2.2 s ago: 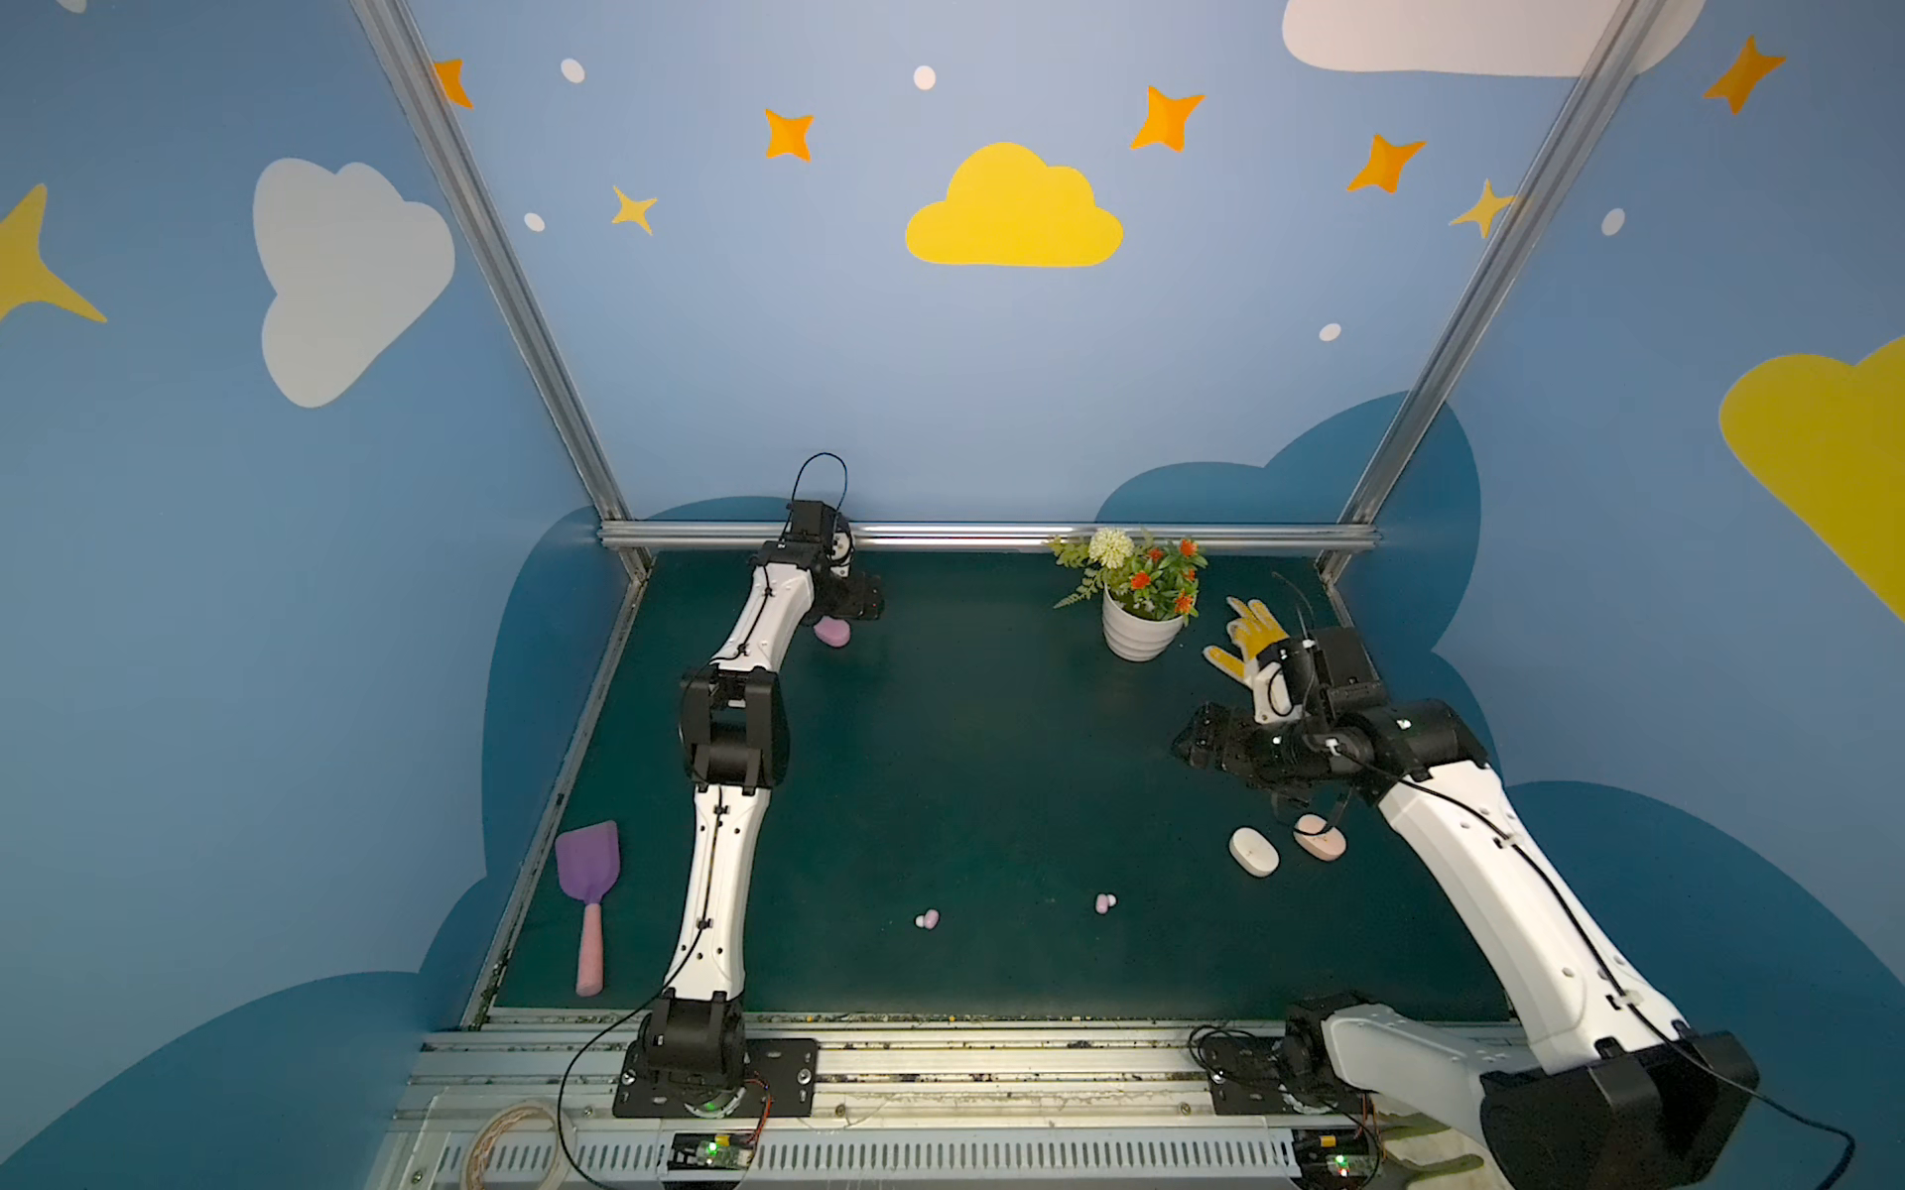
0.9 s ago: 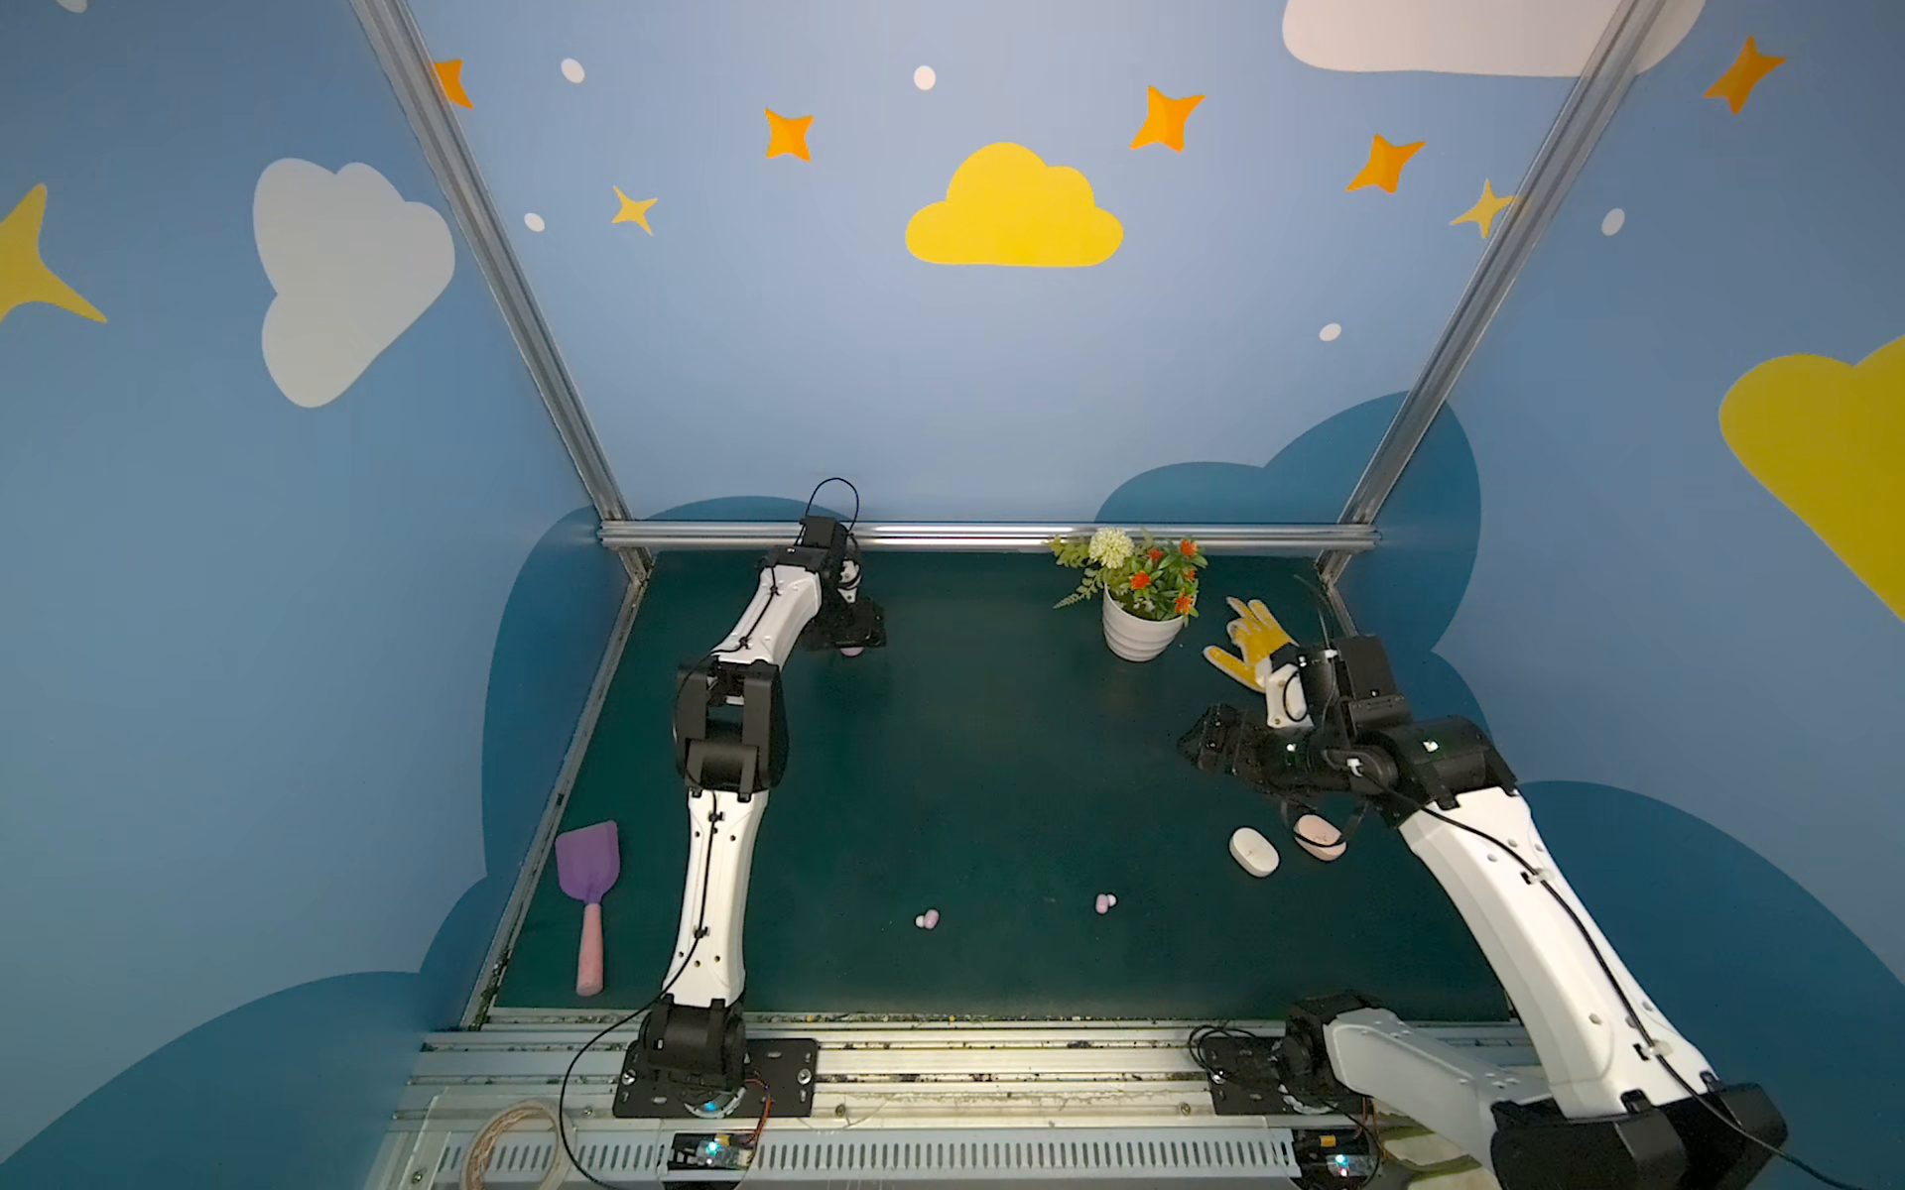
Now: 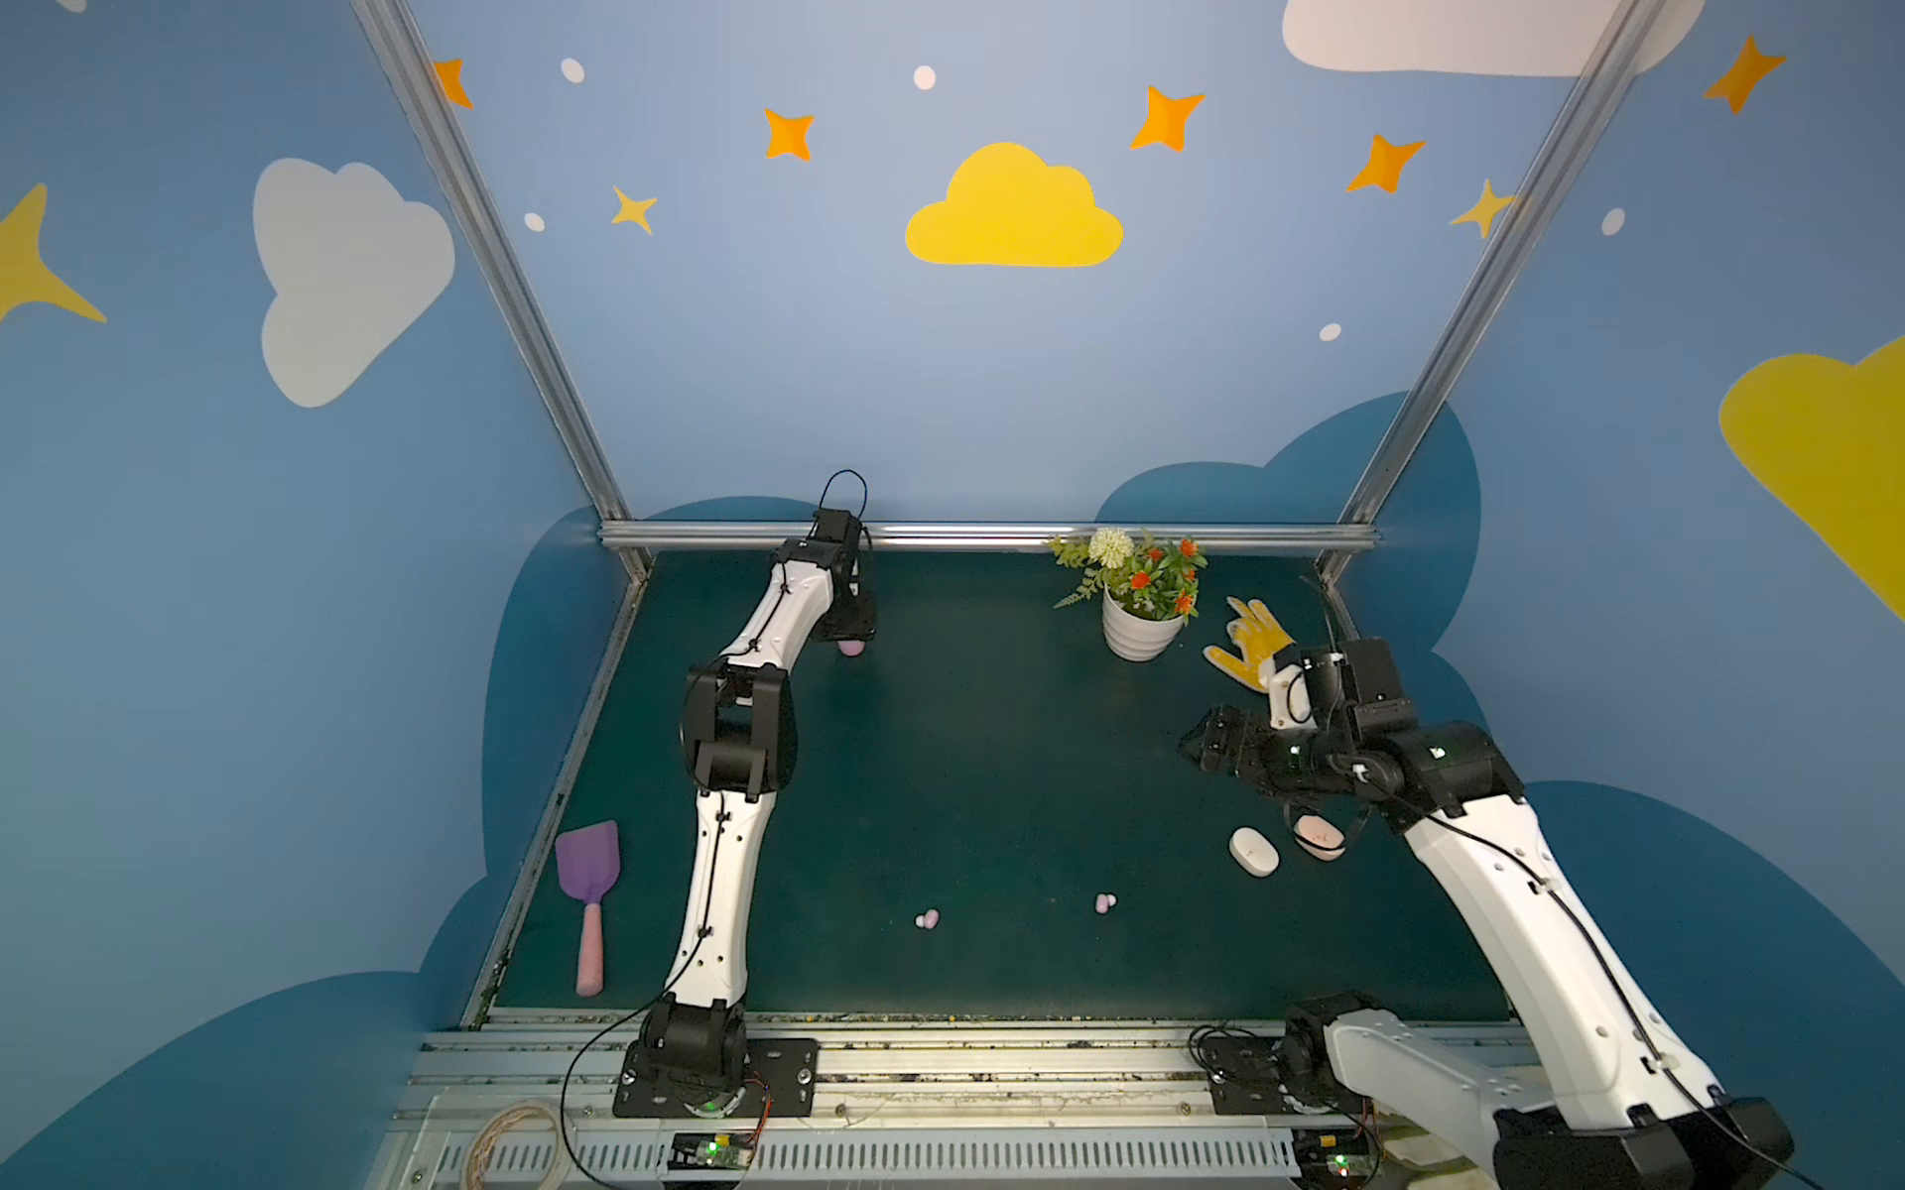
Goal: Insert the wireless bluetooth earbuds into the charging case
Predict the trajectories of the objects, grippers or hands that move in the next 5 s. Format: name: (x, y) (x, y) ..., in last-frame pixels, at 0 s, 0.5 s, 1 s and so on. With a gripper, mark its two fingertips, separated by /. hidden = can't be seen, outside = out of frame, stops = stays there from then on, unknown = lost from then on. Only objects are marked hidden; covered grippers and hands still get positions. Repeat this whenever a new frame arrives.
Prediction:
pink charging case: (851, 640) (855, 645) (872, 661) (937, 701) (1019, 770) (1063, 813) (1073, 828) (1074, 835) (1075, 831) (1085, 802) (1113, 754)
left gripper: (869, 637)/(833, 637) (873, 645)/(838, 645) (887, 662)/(855, 663) (950, 706)/(925, 716) (1030, 764)/(1010, 789) (1073, 801)/(1055, 831) (1081, 815)/(1063, 845) (1083, 820)/(1063, 850) (1085, 816)/(1064, 856) (1089, 789)/(1070, 852) (1089, 748)/(1074, 791)
right gripper: (1182, 750)/(1194, 729) (1184, 750)/(1196, 732) (1173, 751)/(1186, 734) (1132, 762)/(1148, 745) (1122, 796)/(1123, 772) (1116, 821)/(1107, 793) (1100, 830)/(1093, 805) (1084, 840)/(1080, 818) (1083, 837)/(1081, 816) (1098, 806)/(1103, 786) (1119, 761)/(1131, 746)

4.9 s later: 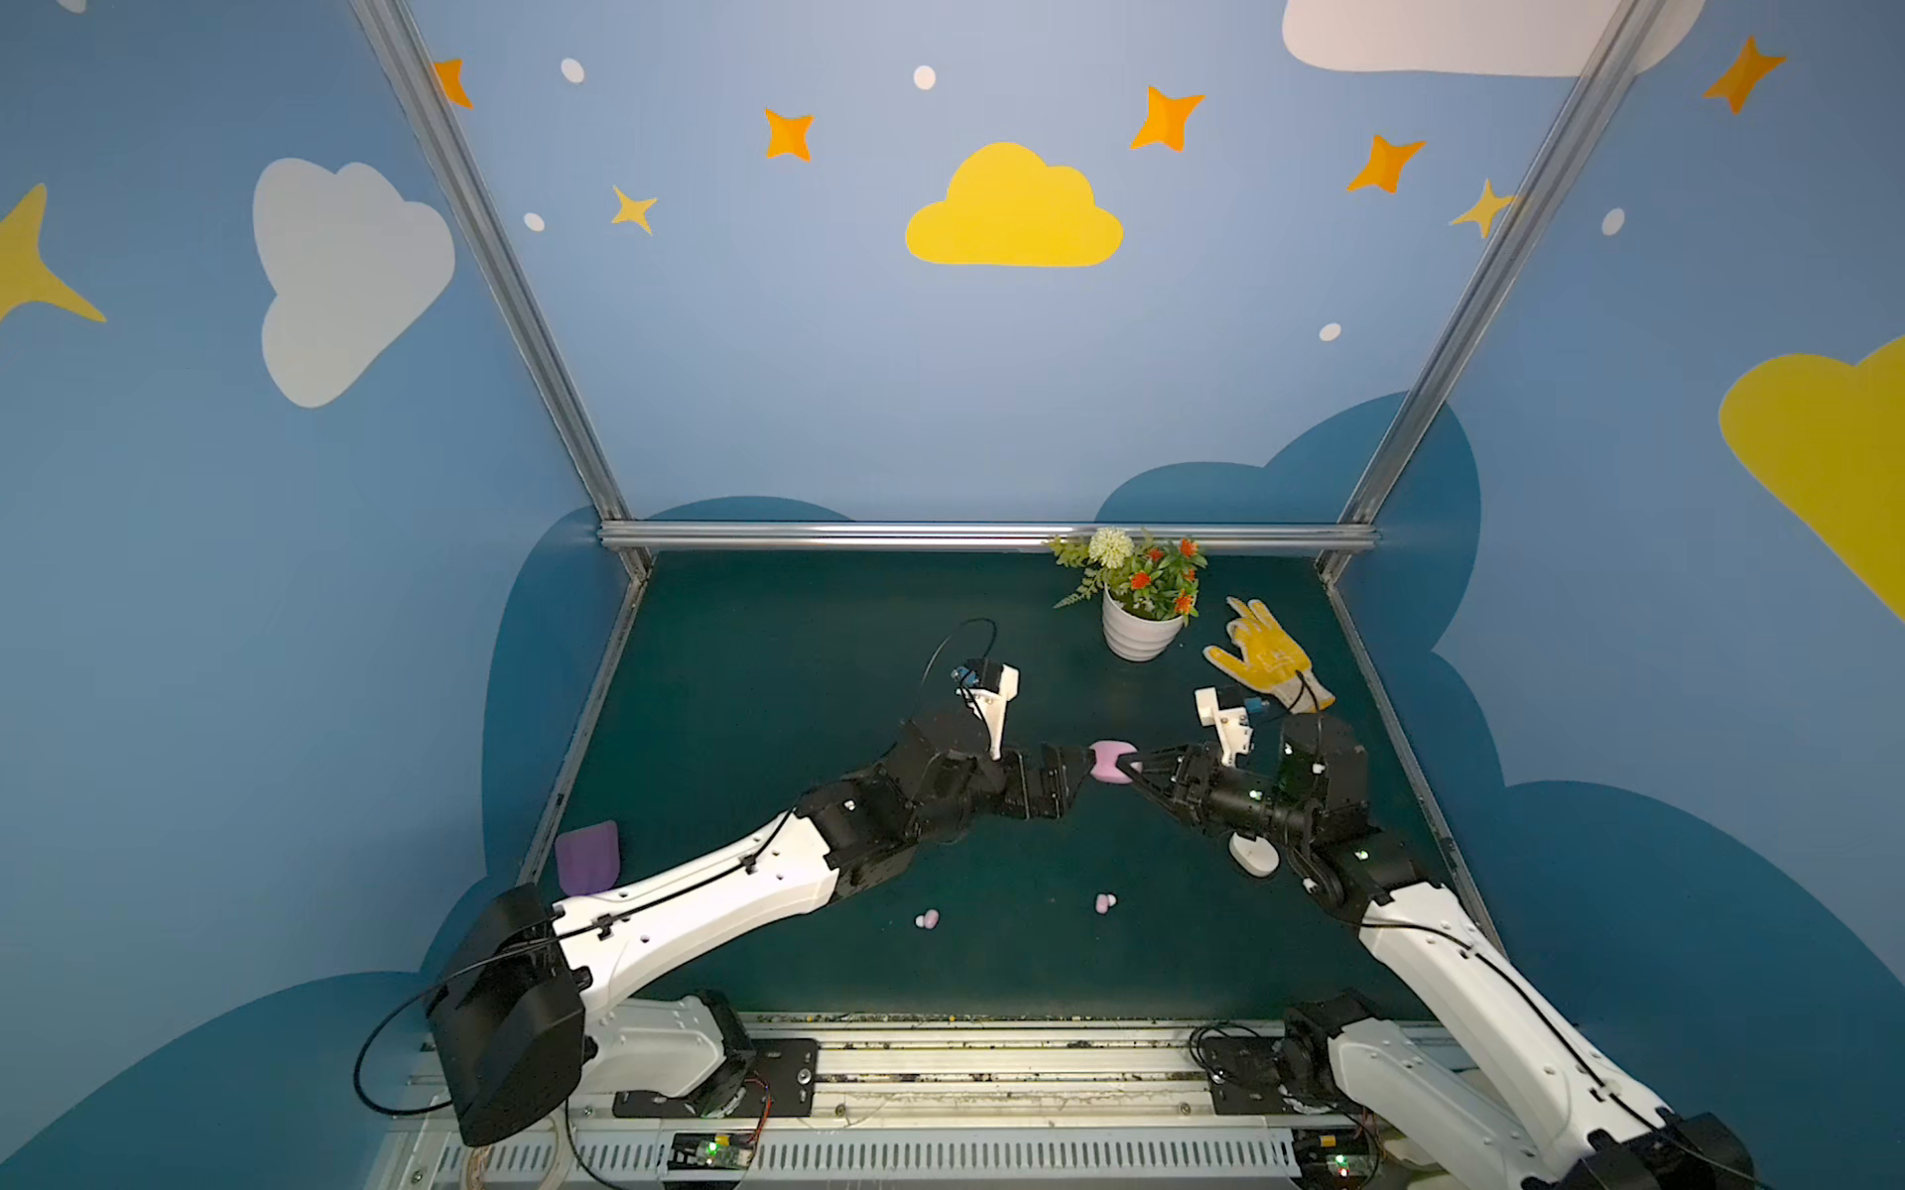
pink charging case: (1113, 762) (1111, 723) (1098, 705) (1083, 701) (1077, 699) (1077, 699) (1075, 700) (1068, 704) (1050, 711) (1039, 726) (1057, 773)
left gripper: (1089, 756)/(1075, 797) (1085, 720)/(1072, 763) (1079, 702)/(1070, 738) (1071, 697)/(1066, 724) (1063, 693)/(1060, 720) (1063, 693)/(1060, 720) (1065, 695)/(1061, 720) (1064, 698)/(1059, 721) (1044, 705)/(1043, 727) (1032, 721)/(1033, 741) (1060, 773)/(1048, 788)
right gripper: (1119, 768)/(1131, 753) (1119, 734)/(1131, 721) (1106, 718)/(1119, 707) (1090, 716)/(1105, 704) (1086, 714)/(1101, 702) (1084, 714)/(1099, 702) (1082, 714)/(1097, 702) (1085, 720)/(1098, 705) (1107, 748)/(1111, 722) (1120, 772)/(1117, 736) (1095, 779)/(1089, 741)

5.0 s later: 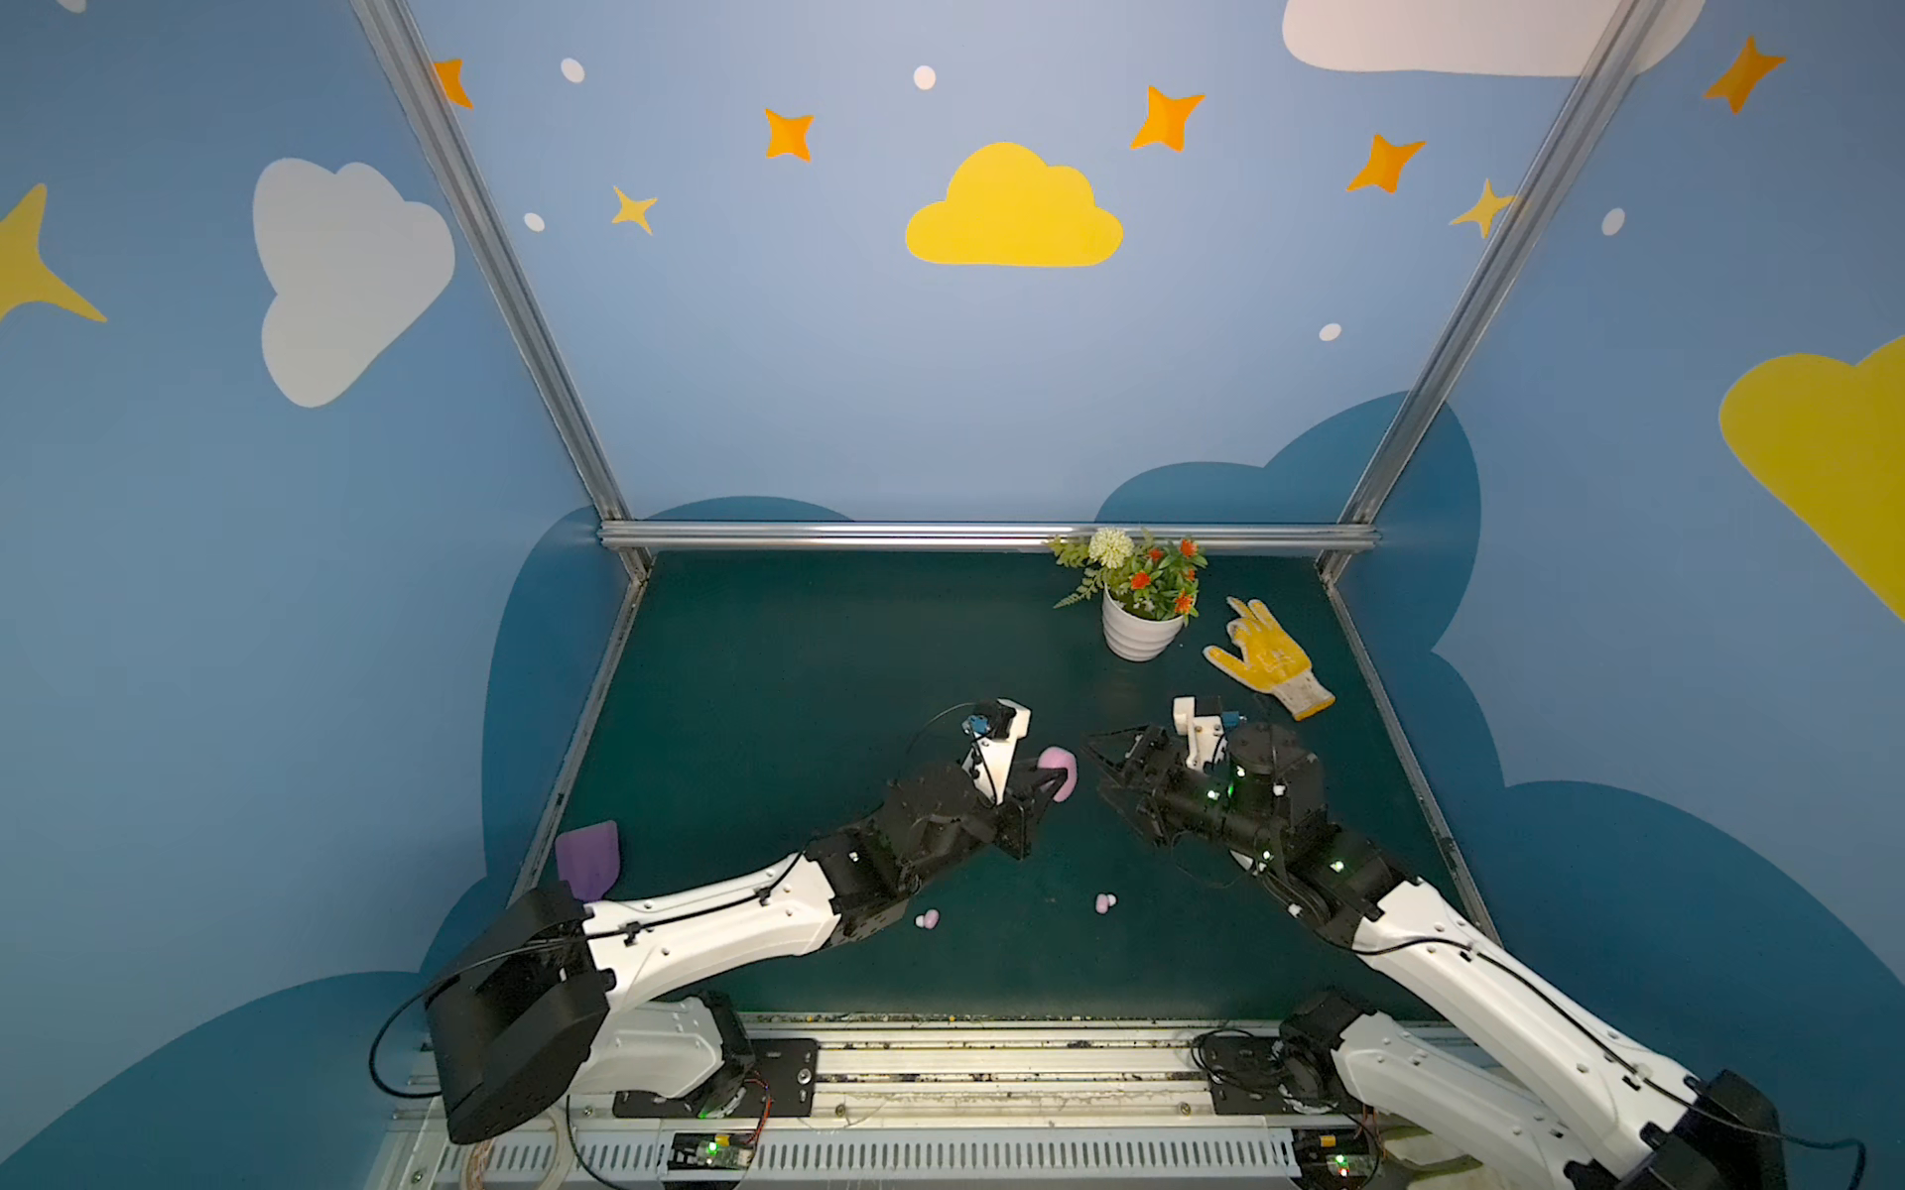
pink charging case: (1057, 773) (1075, 765) (1077, 759) (1077, 756) (1081, 759) (1083, 762) (1086, 787) (1089, 813) (1076, 830) stops
left gripper: (1060, 773)/(1048, 788) (1075, 768)/(1063, 776) (1081, 762)/(1066, 771) (1081, 759)/(1066, 771) (1083, 762)/(1069, 773) (1089, 768)/(1072, 779) (1087, 782)/(1066, 827) (1084, 797)/(1061, 874) (1083, 807)/(1069, 891) (1081, 814)/(1071, 882) (1079, 818)/(1068, 875)
right gripper: (1095, 779)/(1089, 741) (1086, 791)/(1077, 738) (1086, 785)/(1083, 726) (1086, 785)/(1077, 729) (1086, 785)/(1075, 732) (1092, 782)/(1081, 741) (1095, 800)/(1087, 762) (1098, 818)/(1094, 784) (1091, 831)/(1085, 799) stops

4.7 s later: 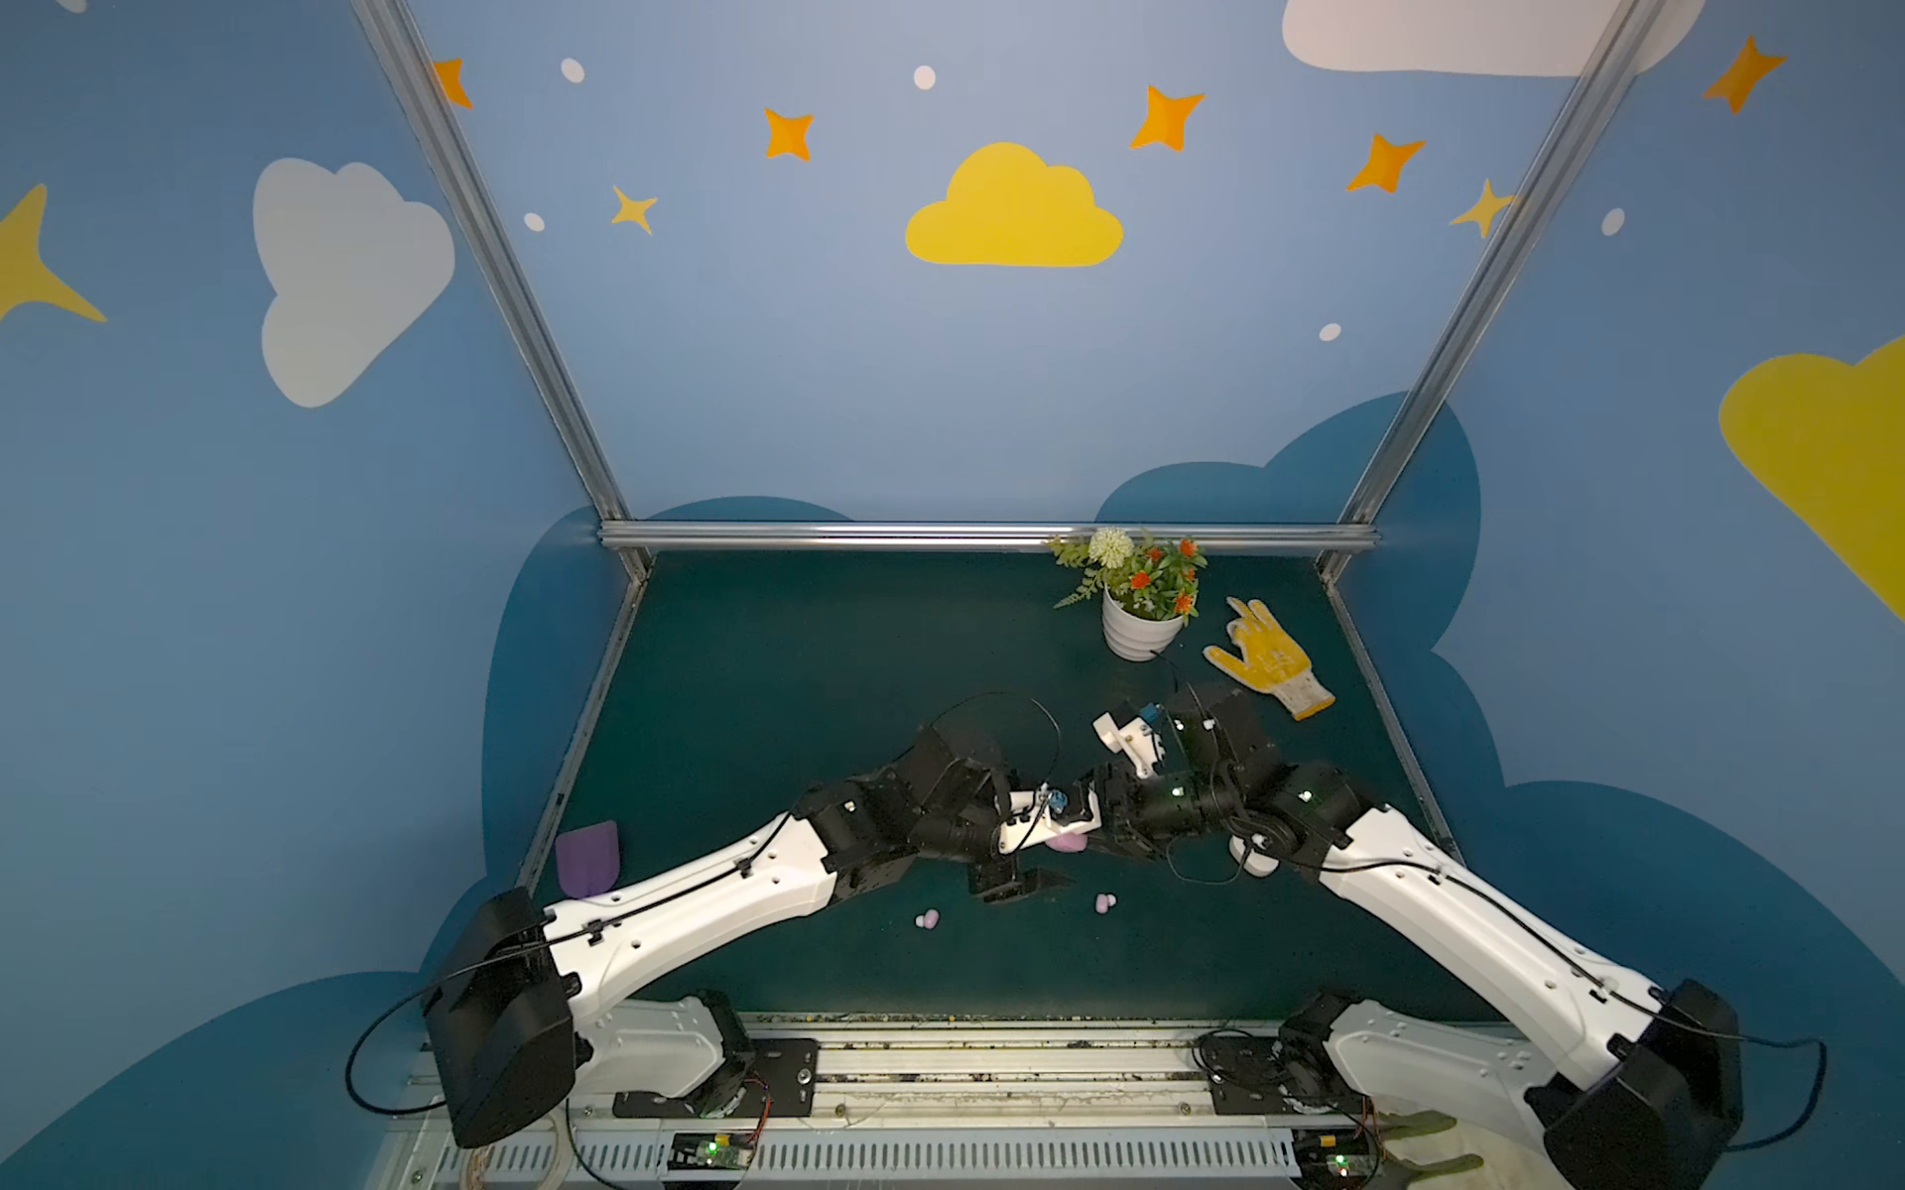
pink charging case: (1066, 833) (1064, 837) (1063, 840) (1065, 843) (1068, 843) (1077, 839) (1083, 843) (1080, 847) (1081, 843) (1066, 824) (1037, 800)
left gripper: (1081, 815)/(1072, 881) (1078, 820)/(1067, 872) (1076, 825)/(1062, 864) (1076, 828)/(1061, 861) (1077, 828)/(1061, 861) (1081, 826)/(1070, 863) (1086, 831)/(1077, 870) (1085, 835)/(1076, 873) (1085, 839)/(1078, 878) (1071, 831)/(1063, 866) (1043, 812)/(1034, 842)
right gripper: (1083, 839)/(1077, 806) (1085, 843)/(1079, 810) (1086, 846)/(1080, 813) (1094, 841)/(1090, 807) (1112, 831)/(1111, 794) (1127, 857)/(1127, 829) (1115, 866)/(1115, 842) (1107, 860)/(1107, 836) (1109, 850)/(1109, 827) (1118, 848)/(1118, 826) (1122, 856)/(1123, 835)

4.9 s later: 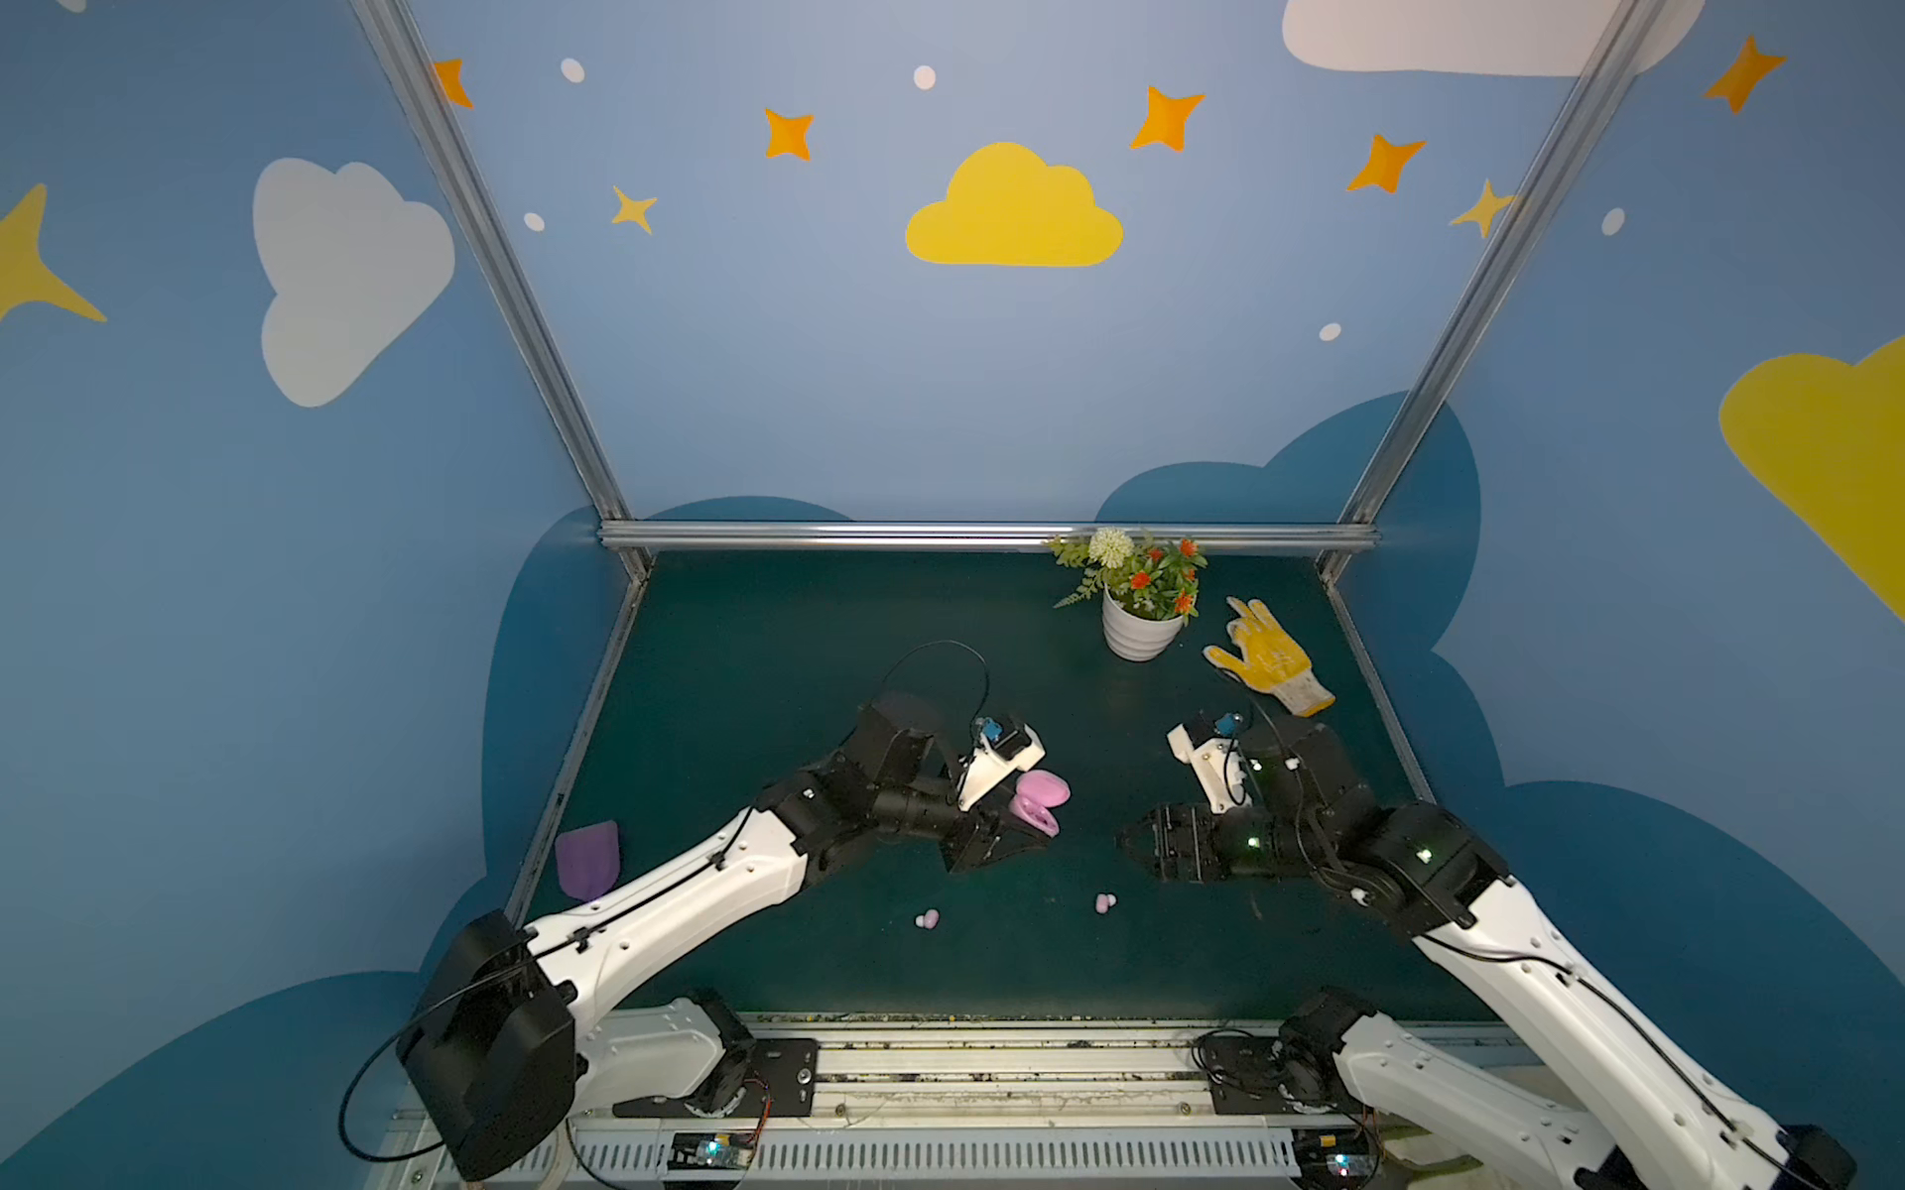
pink earbud: (1104, 901) (1104, 901) (1104, 901) (1101, 900) (1083, 891) (1072, 884) (1075, 884) hidden hidden (1043, 865) (1039, 863)
right gripper: (1125, 854)/(1125, 833) (1103, 872)/(1106, 849) (1080, 890)/(1087, 865) (1059, 901)/(1069, 875) (1041, 887)/(1054, 860) (1030, 875)/(1044, 851) (1045, 875)/(1057, 851) (1030, 888)/(1042, 861) (1017, 871)/(1031, 847) (1015, 857)/(1028, 835) (1024, 857)/(1030, 833)

